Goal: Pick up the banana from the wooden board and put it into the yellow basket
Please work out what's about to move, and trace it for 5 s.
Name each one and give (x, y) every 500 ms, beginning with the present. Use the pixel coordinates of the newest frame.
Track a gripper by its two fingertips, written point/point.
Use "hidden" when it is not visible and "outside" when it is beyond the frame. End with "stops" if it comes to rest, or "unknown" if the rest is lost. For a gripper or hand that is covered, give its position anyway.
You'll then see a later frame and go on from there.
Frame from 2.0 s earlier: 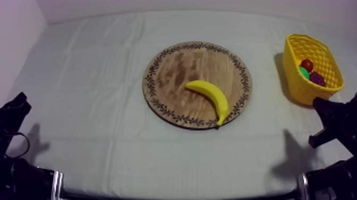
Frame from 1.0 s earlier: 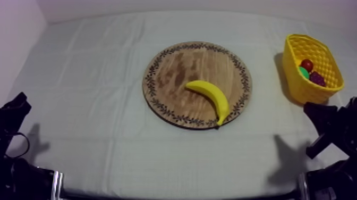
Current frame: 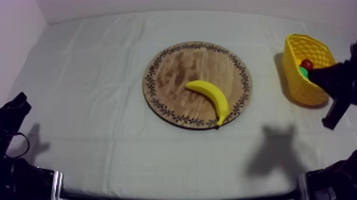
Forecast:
yellow banana: (213, 96) (213, 96) (213, 96) (213, 96) (213, 96) (213, 96) (213, 96) (213, 95) (214, 94) (216, 88) (219, 74)
robot's right gripper: (313, 72)/(313, 72) (292, 25)/(292, 25) (241, 29)/(242, 28) (219, 23)/(219, 23) (217, 33)/(236, 14) (213, 56)/(240, 28) (215, 90)/(239, 63) (209, 103)/(232, 77) (206, 103)/(227, 82) (213, 97)/(221, 88) (214, 82)/(222, 73)

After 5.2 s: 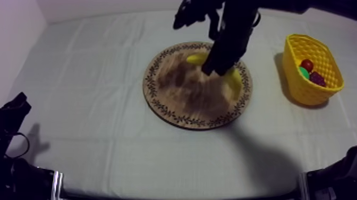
yellow banana: (221, 69) (233, 39) (264, 29) (295, 20) (318, 23) (335, 35) (321, 54) (310, 70) stops
robot's right gripper: (219, 68)/(227, 59) (232, 38)/(241, 30) (255, 18)/(265, 13) (293, 15)/(303, 13) (326, 23)/(336, 23) (335, 34)/(344, 34) (316, 53)/(325, 53) (305, 62)/(327, 61) (305, 62)/(332, 60) (313, 56)/(333, 53) (326, 58)/(338, 56)

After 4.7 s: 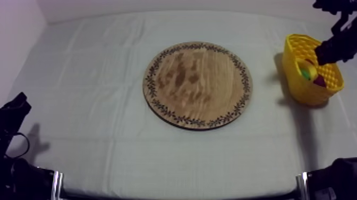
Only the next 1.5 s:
robot's right gripper: (318, 59)/(334, 56) (328, 60)/(336, 58) (328, 82)/(329, 82) (326, 95)/(326, 95)

